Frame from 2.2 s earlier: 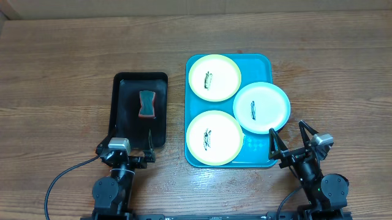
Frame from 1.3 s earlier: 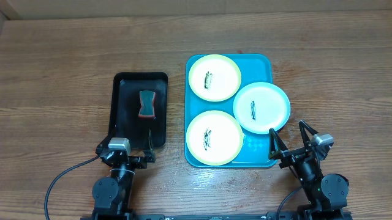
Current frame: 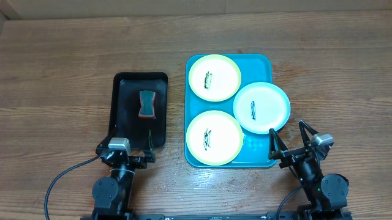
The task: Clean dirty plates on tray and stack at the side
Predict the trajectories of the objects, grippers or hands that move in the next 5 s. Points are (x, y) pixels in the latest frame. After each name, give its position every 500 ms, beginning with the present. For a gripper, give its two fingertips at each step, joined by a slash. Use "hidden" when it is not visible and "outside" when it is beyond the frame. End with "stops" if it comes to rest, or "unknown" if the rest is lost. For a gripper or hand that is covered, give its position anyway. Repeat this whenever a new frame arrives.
robot's left gripper: (116, 129)/(148, 130) (116, 129)/(148, 130) (116, 129)/(147, 130) (117, 129)/(148, 130) (117, 126)/(150, 130) (115, 116)/(149, 114) (126, 115)/(151, 109) (137, 110)/(154, 106) (137, 113)/(155, 110) (134, 96)/(154, 92) (149, 104)/(153, 103)
robot's right gripper: (271, 129)/(299, 122) (271, 129)/(299, 122) (271, 129)/(299, 122) (271, 129)/(299, 122) (268, 136)/(295, 127) (261, 119)/(287, 116) (256, 129)/(278, 132) (247, 139)/(262, 140) (235, 150)/(251, 149) (237, 130)/(254, 131) (237, 130)/(254, 131)

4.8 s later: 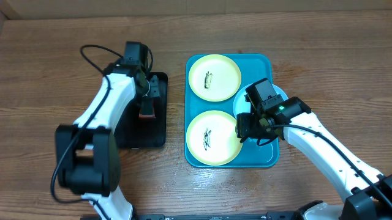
black tray: (138, 110) (140, 117) (140, 124) (140, 124) (140, 125) (140, 125) (139, 128) stops
green and red sponge: (147, 105) (149, 112) (149, 120) (149, 121) (149, 116) (150, 118) (150, 117) (148, 109) (146, 100) (152, 97) (194, 113)
robot's left gripper: (142, 96)/(156, 94) (151, 112)/(151, 112) (142, 121)/(155, 118) (149, 122)/(149, 122) (141, 112)/(150, 110) (149, 123)/(152, 123) (143, 117)/(156, 115) (150, 118)/(150, 118) (146, 102)/(146, 102) (151, 90)/(152, 89) (198, 107)/(198, 107)
robot's right gripper: (237, 130)/(254, 131) (237, 130)/(254, 131) (238, 132)/(255, 132) (238, 133)/(256, 134) (239, 135)/(257, 136) (239, 137)/(258, 138) (243, 137)/(262, 139) (245, 136)/(266, 139) (235, 140)/(251, 140) (240, 142)/(244, 142) (243, 140)/(243, 140)

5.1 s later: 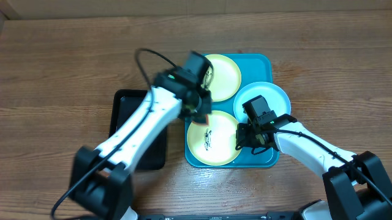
green and red sponge: (200, 115) (203, 135) (210, 134) (212, 141) (206, 144) (210, 135) (219, 141) (207, 145) (192, 130) (145, 118) (146, 128)
robot's left gripper: (203, 113)/(203, 113) (205, 132)/(205, 132) (208, 127)/(208, 127) (224, 141)/(224, 141) (196, 142)/(196, 142) (213, 125)/(213, 125) (230, 138)/(230, 138) (195, 141)/(195, 141) (195, 125)/(196, 125) (141, 113)/(141, 113) (143, 124)/(144, 124)

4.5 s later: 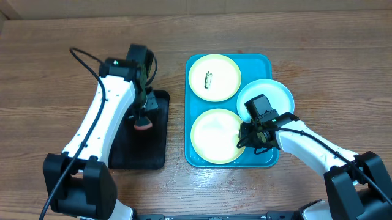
green and red sponge: (143, 120) (146, 129) (150, 134) (150, 133) (150, 131) (149, 130) (149, 130) hidden hidden hidden hidden
yellow plate: (219, 136) (219, 136) (219, 136) (223, 137) (227, 136) (190, 123) (152, 111) (150, 108) (147, 105) (145, 103) (144, 104)
robot's left gripper: (140, 114)/(141, 114) (143, 123)/(144, 123) (147, 131)/(148, 131) (147, 131)/(148, 131) (135, 134)/(163, 127) (86, 115)/(117, 96) (67, 133)/(99, 109) (70, 135)/(101, 110) (72, 132)/(103, 108) (81, 131)/(110, 108) (65, 133)/(98, 109)
robot's right gripper: (246, 140)/(246, 140) (246, 140)/(246, 140) (246, 140)/(246, 140) (246, 140)/(246, 140) (255, 139)/(255, 139) (233, 103)/(233, 103) (182, 102)/(183, 102) (181, 103)/(181, 103) (180, 104)/(180, 104) stops

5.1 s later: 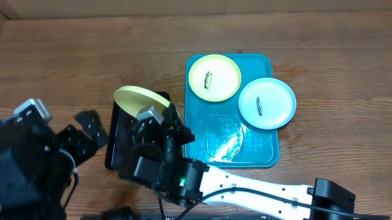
yellow plate: (143, 104) (142, 102) (141, 101) (191, 82) (266, 67) (343, 99) (330, 115) (323, 124) stops
light blue plate: (267, 103) (267, 103) (267, 103) (267, 103) (267, 103) (267, 103) (267, 103) (267, 103) (268, 104) (268, 105) (233, 124)
robot's right gripper: (176, 105)/(176, 105) (174, 102)/(174, 102) (170, 100)/(170, 100) (186, 93)/(186, 93) (302, 80)/(302, 80) (361, 134)/(361, 134) (329, 144)/(334, 151) (305, 109)/(320, 118) (292, 105)/(300, 108) (295, 114)/(295, 114) (261, 130)/(261, 130)

